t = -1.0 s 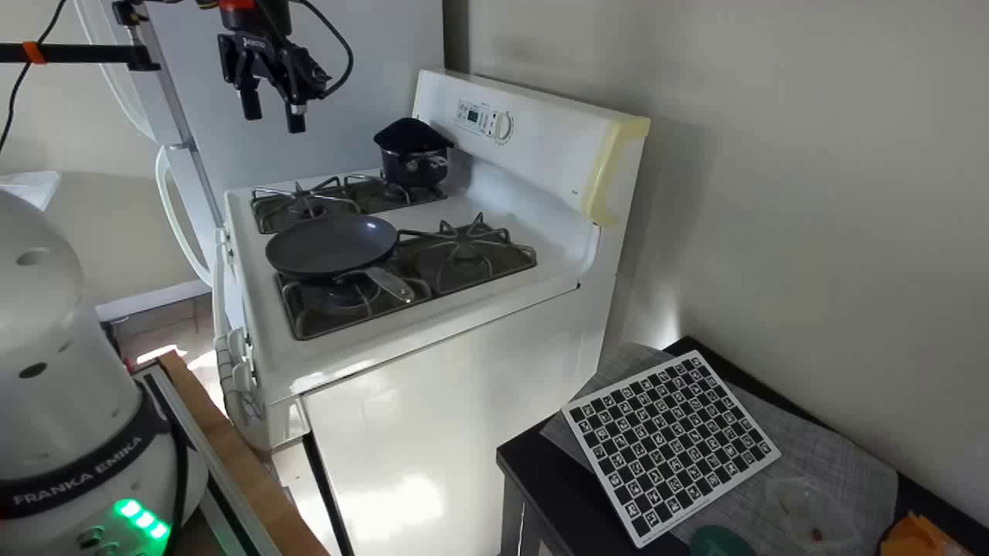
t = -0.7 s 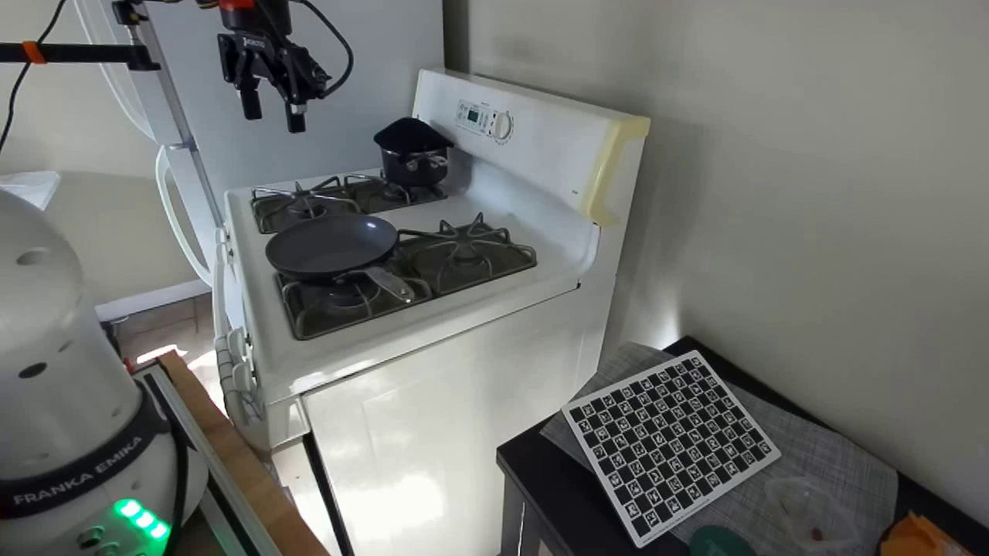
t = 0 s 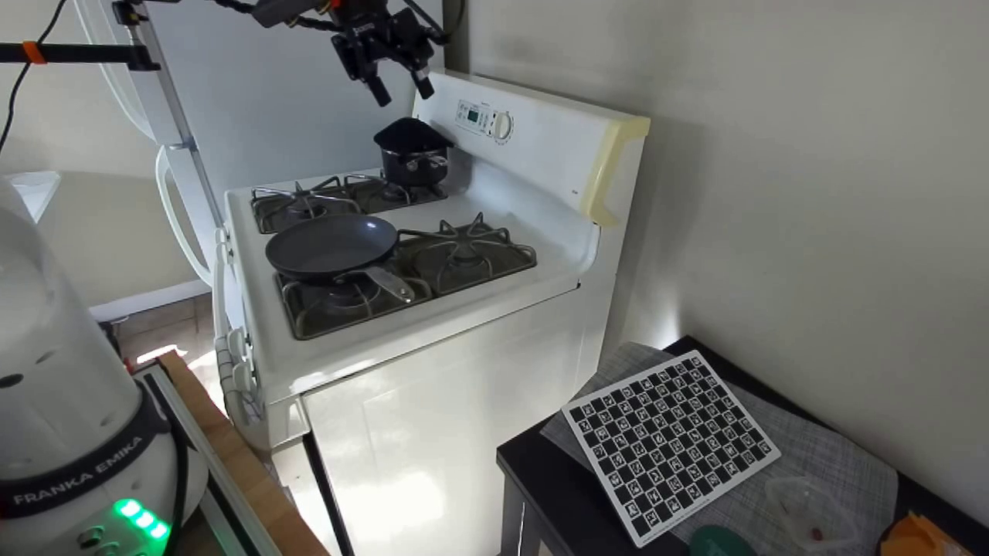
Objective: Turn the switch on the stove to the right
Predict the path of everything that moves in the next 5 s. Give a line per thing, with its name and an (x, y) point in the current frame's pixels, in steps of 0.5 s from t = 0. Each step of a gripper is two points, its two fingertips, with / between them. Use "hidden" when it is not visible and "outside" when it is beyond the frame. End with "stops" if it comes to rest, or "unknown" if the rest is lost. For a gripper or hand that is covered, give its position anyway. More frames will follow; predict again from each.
gripper: (427, 97)/(387, 105) (471, 106)/(440, 108) (475, 103)/(449, 104) (477, 103)/(450, 103) (500, 106)/(474, 107) (508, 110)/(482, 110) (507, 115)/(482, 114) (503, 123)/(491, 122) stops

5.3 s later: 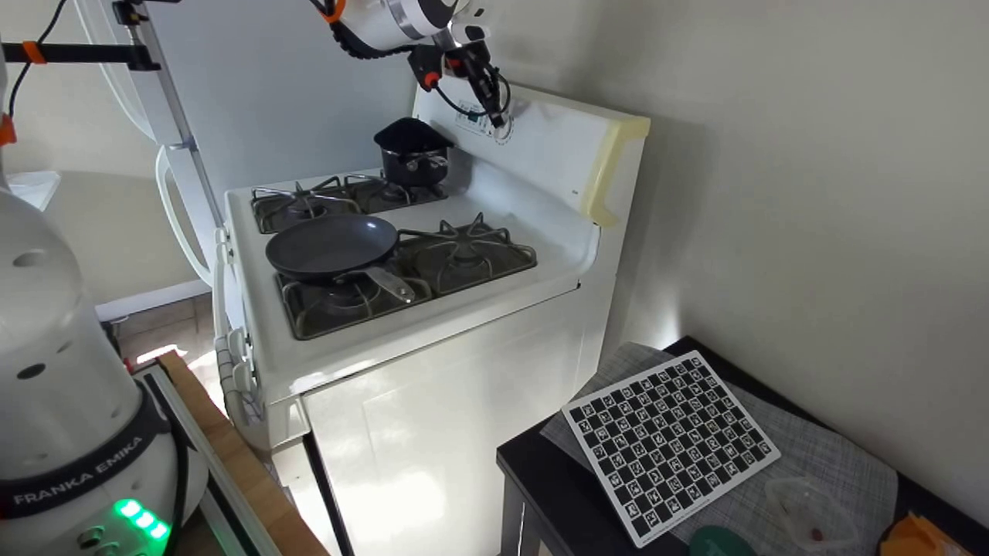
gripper: (499, 124)/(498, 123) (499, 125)/(498, 123) (498, 126)/(498, 124) (498, 126)/(498, 124) (497, 126)/(498, 124) (497, 127)/(498, 124) (495, 146)/(498, 125) (506, 140)/(499, 118) (508, 114)/(493, 98) (495, 101)/(478, 90) (490, 87)/(471, 86)

